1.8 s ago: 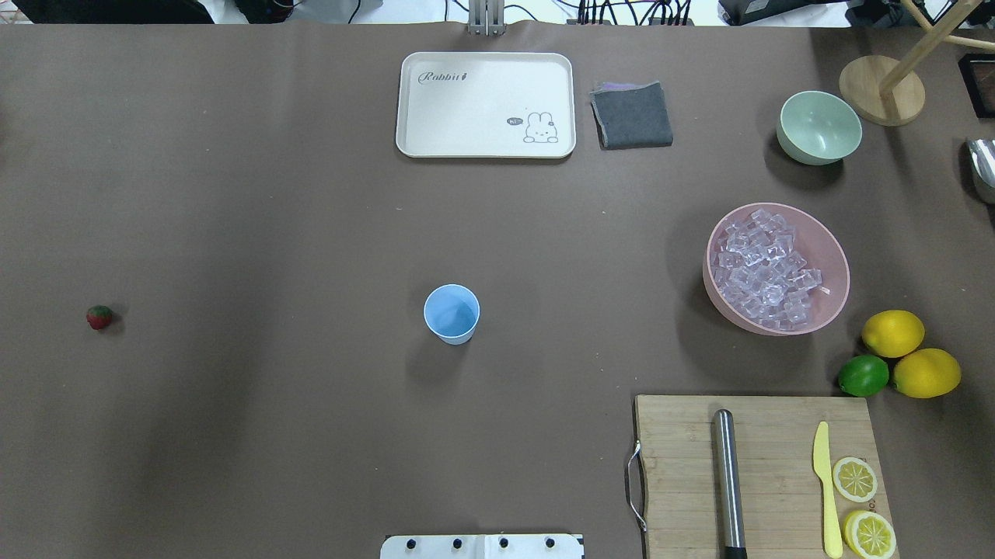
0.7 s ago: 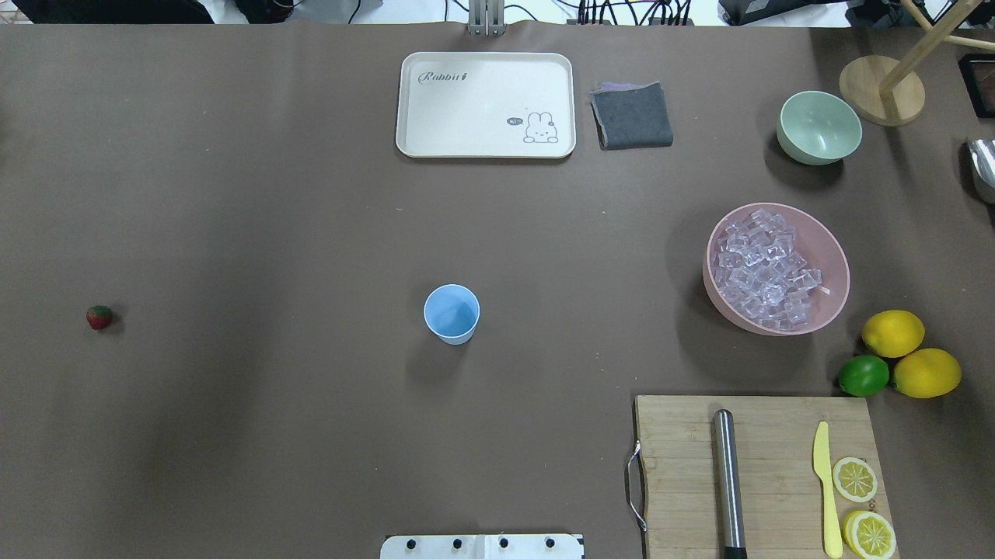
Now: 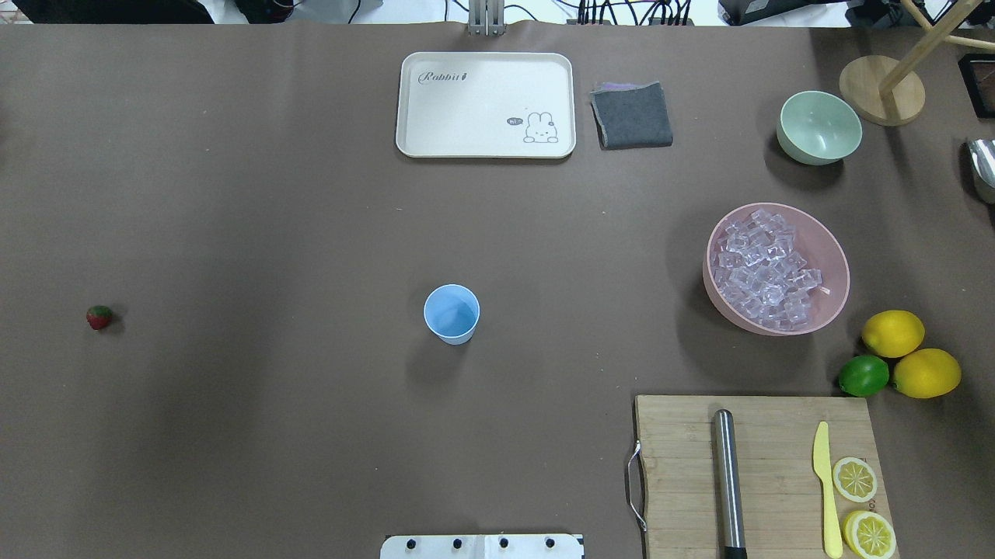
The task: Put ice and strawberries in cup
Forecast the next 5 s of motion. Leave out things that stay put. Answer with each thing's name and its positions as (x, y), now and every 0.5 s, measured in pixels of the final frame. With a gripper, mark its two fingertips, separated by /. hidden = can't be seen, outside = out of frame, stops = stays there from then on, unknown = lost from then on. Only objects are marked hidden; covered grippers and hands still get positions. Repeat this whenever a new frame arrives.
black robot gripper: outside (908, 127)/(906, 120) (868, 141)/(866, 133) (804, 163)/(802, 155) (751, 188)/(749, 180) (759, 224)/(758, 216) (761, 238)/(759, 230) (750, 252)/(749, 245) (740, 266)/(740, 258) (736, 270)/(736, 261) (745, 266)/(743, 257)

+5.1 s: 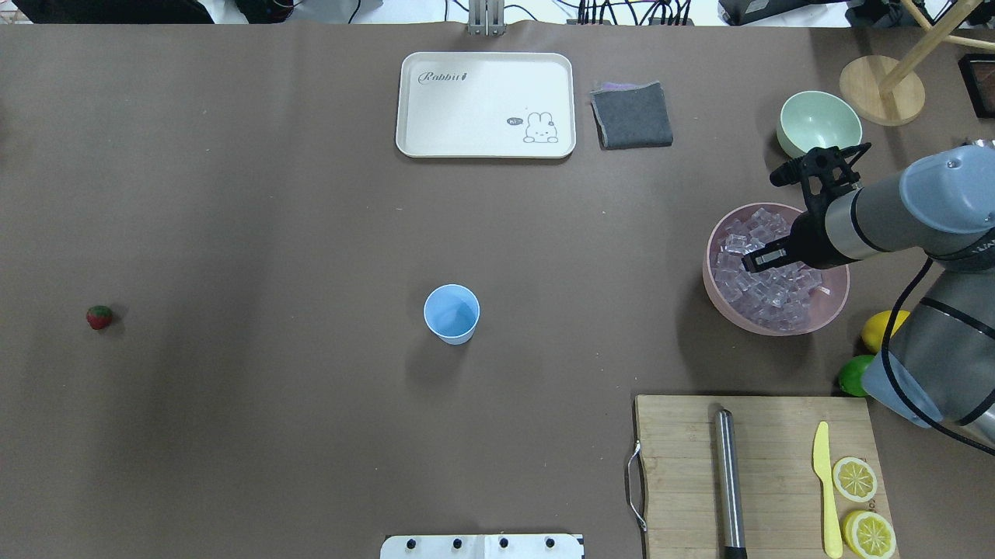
clear ice cube: (749, 253) (769, 223) (749, 181) (681, 148) (580, 199) (505, 241) (480, 262) (456, 283) (452, 295) (452, 305) (452, 315)
black robot gripper: (746, 266)/(745, 256) (765, 236)/(765, 227) (741, 195)/(744, 185) (675, 162)/(678, 153) (577, 215)/(576, 205) (503, 259)/(501, 248) (476, 280)/(477, 268) (450, 301)/(454, 289) (446, 302)/(448, 289) (446, 299)/(445, 285) (446, 296)/(442, 282)

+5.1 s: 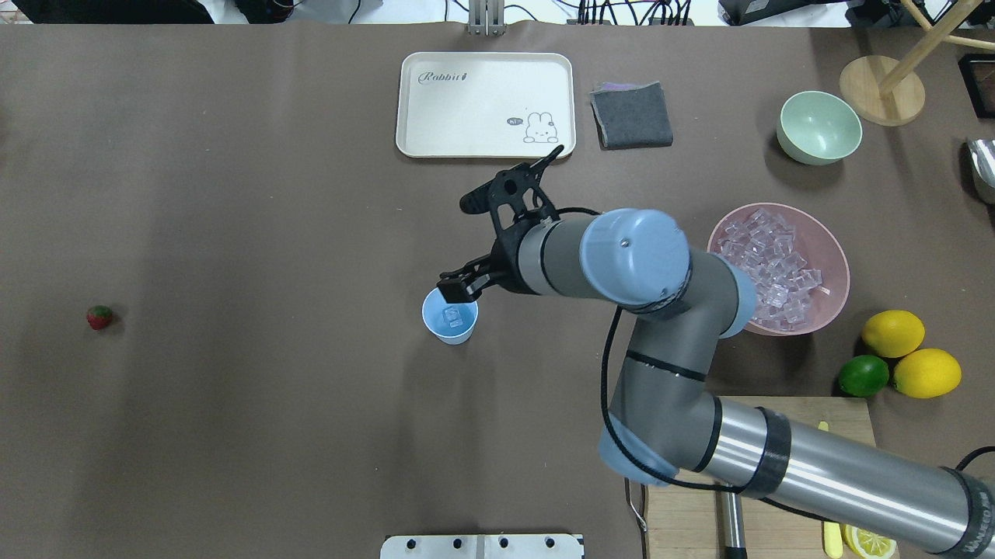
black robot gripper: (446, 295)/(441, 281) (541, 220)/(536, 209) (664, 158)/(661, 148) (751, 158)/(748, 149) (771, 205)/(768, 195) (780, 246)/(779, 237) (772, 272)/(770, 264) (770, 288)/(767, 279) (768, 299)/(766, 290) stops

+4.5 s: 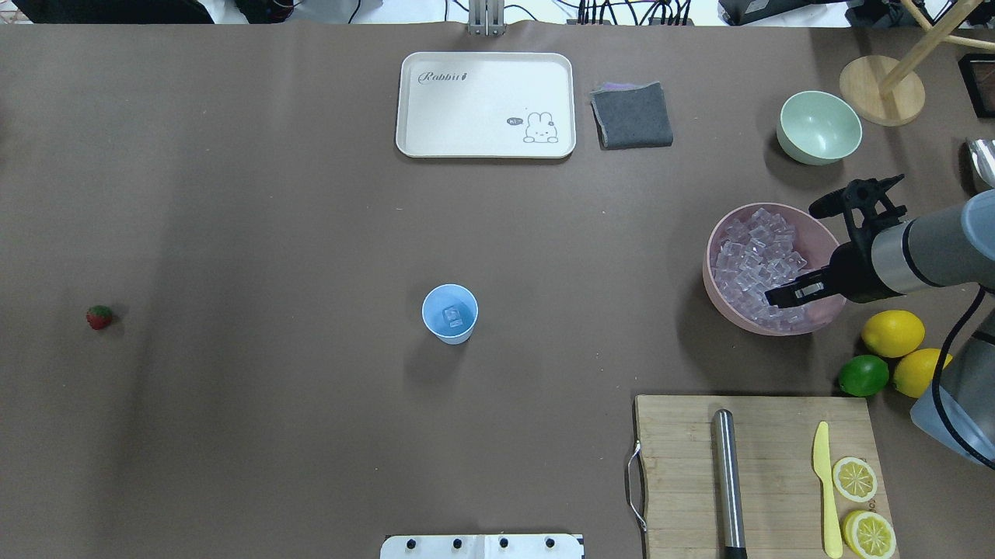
clear ice cube: (773, 295) (775, 290) (776, 285) (763, 256) (731, 209) (661, 197) (584, 227) (513, 266) (473, 288) (451, 289) (446, 281)
black robot gripper: (770, 301)/(768, 292) (772, 296)/(770, 287) (775, 290)/(772, 282) (761, 261)/(759, 253) (728, 214)/(726, 204) (658, 202)/(656, 192) (579, 235)/(578, 224) (508, 275)/(508, 262) (466, 298)/(468, 284) (443, 300)/(447, 286) (438, 292)/(441, 278)

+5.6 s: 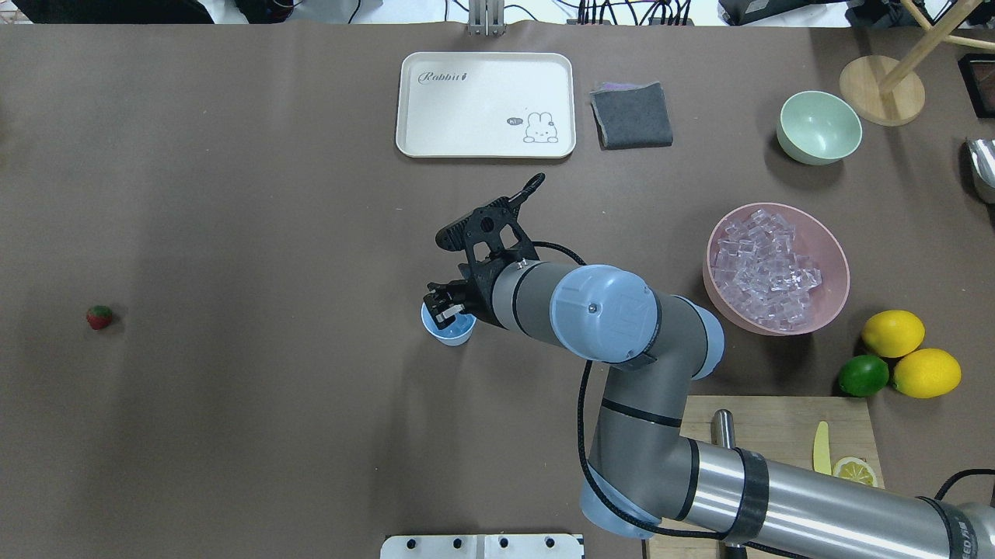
black robot gripper: (432, 309)/(431, 287) (436, 296)/(433, 279) (494, 244)/(490, 228) (527, 208)/(522, 193) (551, 185)/(545, 171) (603, 161)/(598, 149) (672, 138)/(668, 127) (759, 172)/(757, 162) (782, 199)/(781, 190) (769, 215)/(768, 205) (753, 221)/(753, 212)

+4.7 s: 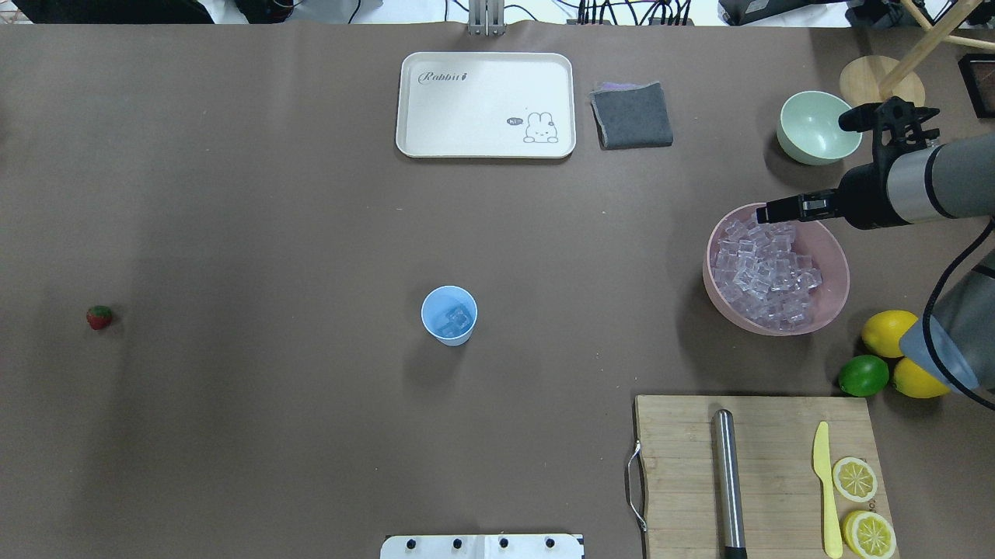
black robot gripper: (759, 219)/(757, 210) (750, 223)/(751, 213) (744, 225)/(747, 215) (739, 227)/(743, 216) (736, 228)/(740, 217) (738, 229)/(742, 219) (746, 231)/(749, 220) (751, 230)/(753, 220) (760, 225)/(761, 216) (763, 224)/(764, 216) (733, 245)/(735, 236)

